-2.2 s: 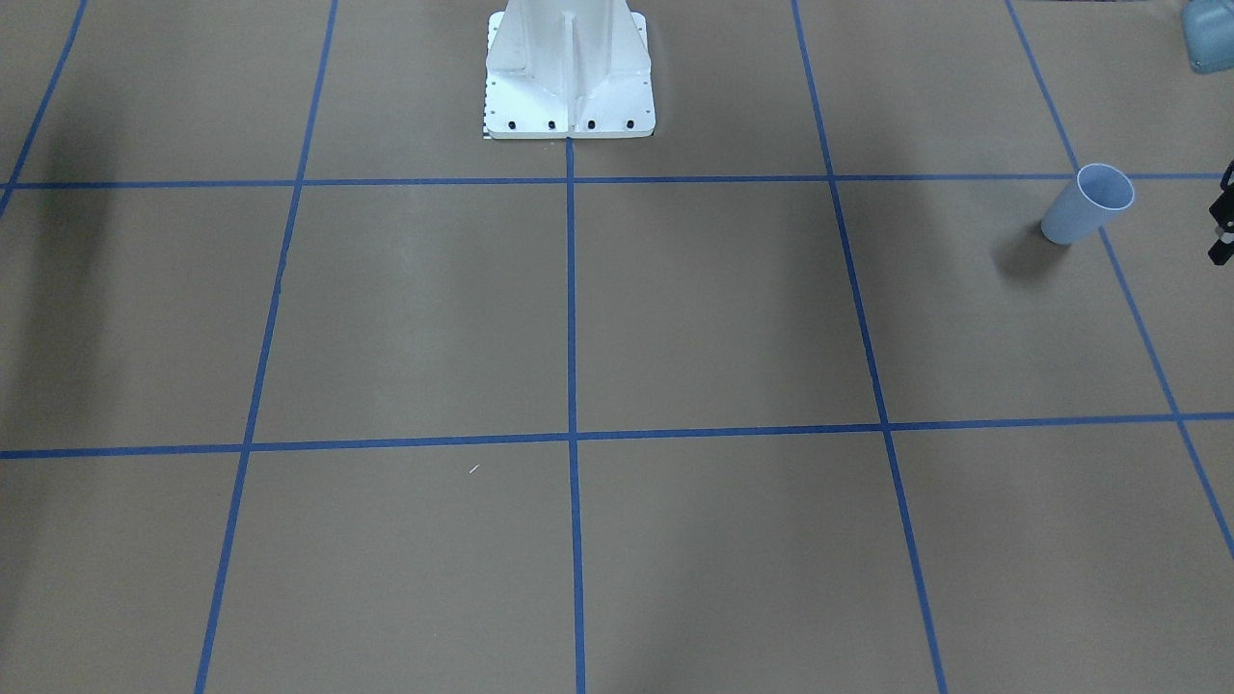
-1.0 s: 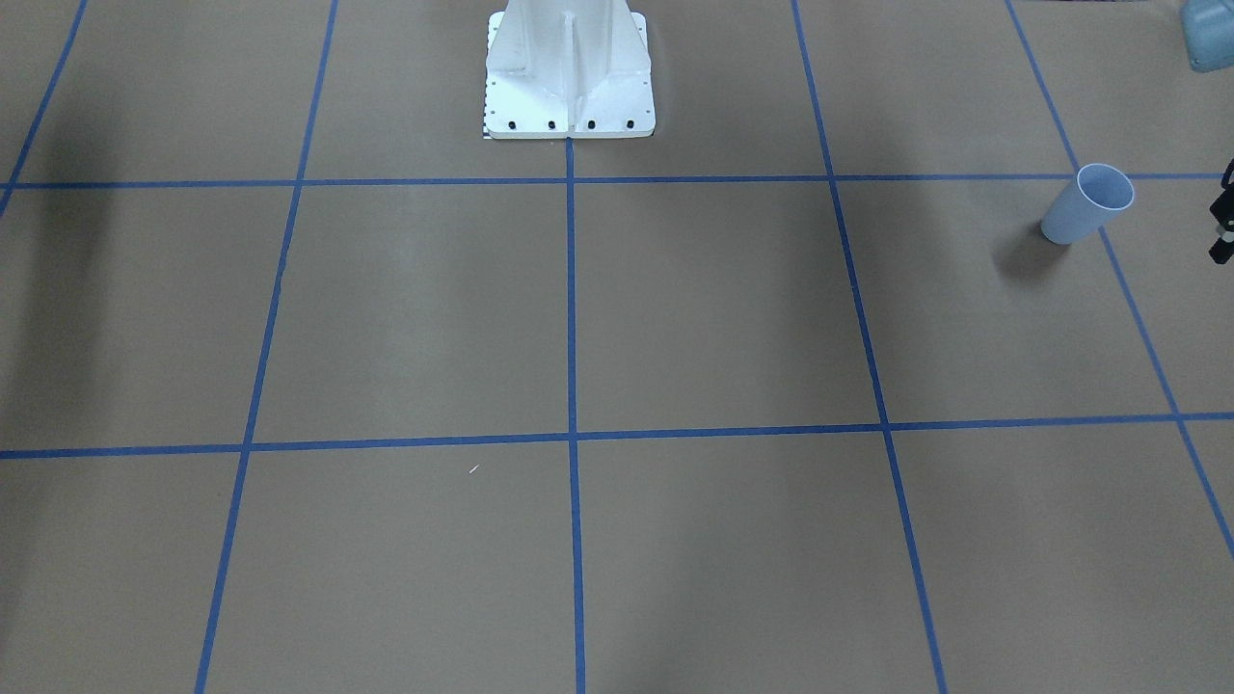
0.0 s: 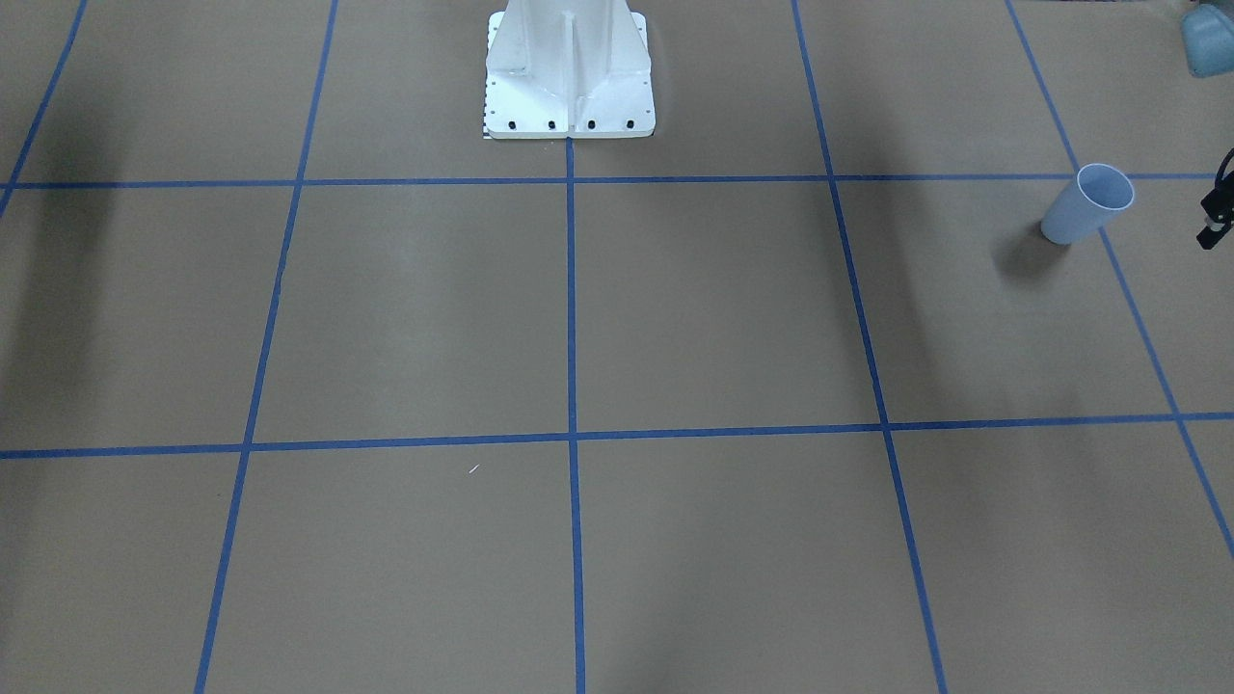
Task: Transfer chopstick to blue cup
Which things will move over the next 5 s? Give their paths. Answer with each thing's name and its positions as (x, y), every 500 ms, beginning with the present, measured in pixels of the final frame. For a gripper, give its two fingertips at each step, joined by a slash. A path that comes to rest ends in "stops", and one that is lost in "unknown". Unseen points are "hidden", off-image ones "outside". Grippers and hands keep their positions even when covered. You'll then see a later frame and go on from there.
blue cup: (1086, 202) (1086, 202) (1086, 202) (1086, 202) (1086, 202) (1030, 216) (919, 248) (779, 279) (639, 310) (575, 323) (569, 322)
robot's left gripper: outside/(1205, 244) (1217, 219)/(1152, 215) (1188, 206)/(1126, 201) (1167, 200)/(1111, 195) (1138, 202)/(1113, 199) (1074, 202)/(1072, 201) (954, 246)/(952, 246) (766, 269)/(763, 269) (639, 298)/(636, 299) (602, 306)/(599, 306) (597, 303)/(592, 304)

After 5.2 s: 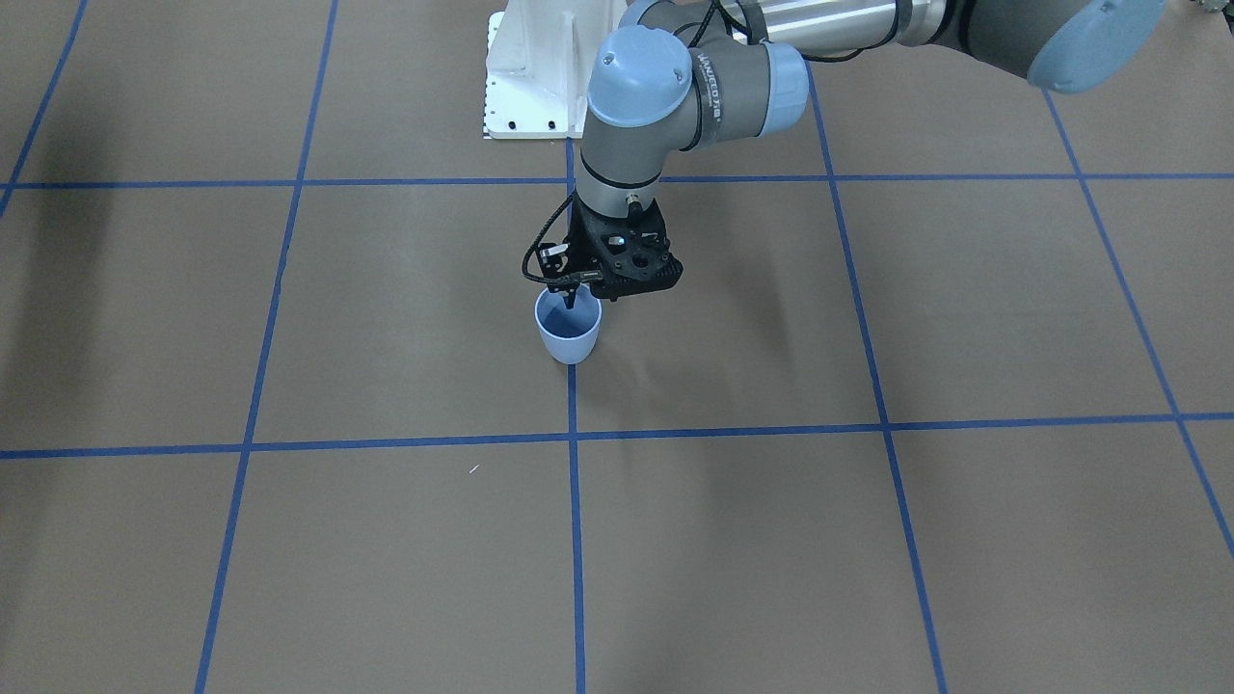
robot's left gripper: (604, 297)/(578, 301) (632, 267)/(563, 279) (639, 267)/(569, 279) (643, 268)/(575, 281) (643, 267)/(575, 281) (644, 269)/(576, 283) (641, 271)/(574, 285) (669, 259)/(602, 268) (776, 266)/(705, 269) (870, 276)/(797, 274) (892, 274)/(818, 272)
robot's right gripper: outside outside outside outside outside outside outside outside outside (295, 219)/(287, 219) (435, 229)/(426, 228)

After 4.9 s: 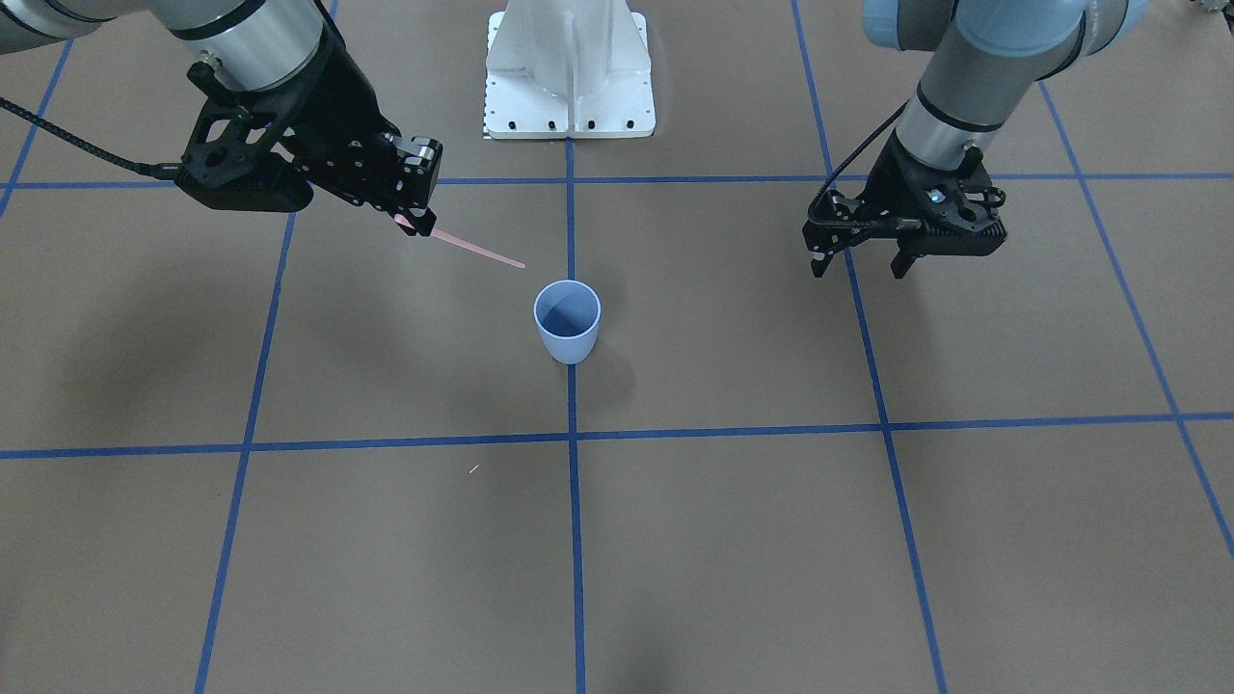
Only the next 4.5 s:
pink chopstick: (461, 243) (482, 263) (504, 283) (536, 315) (557, 335) stops
robot's left gripper: (891, 274)/(818, 272) (892, 274)/(819, 272) (892, 275)/(819, 273) (891, 274)/(818, 273) (893, 273)/(820, 272) (949, 269)/(875, 268) (1120, 257)/(1038, 246) outside/(1169, 222) stops
robot's right gripper: (430, 228)/(421, 228) (451, 245)/(443, 244) (475, 268)/(467, 267) (508, 283)/(483, 281) (423, 277)/(344, 271) (143, 291)/(56, 296) outside outside stops

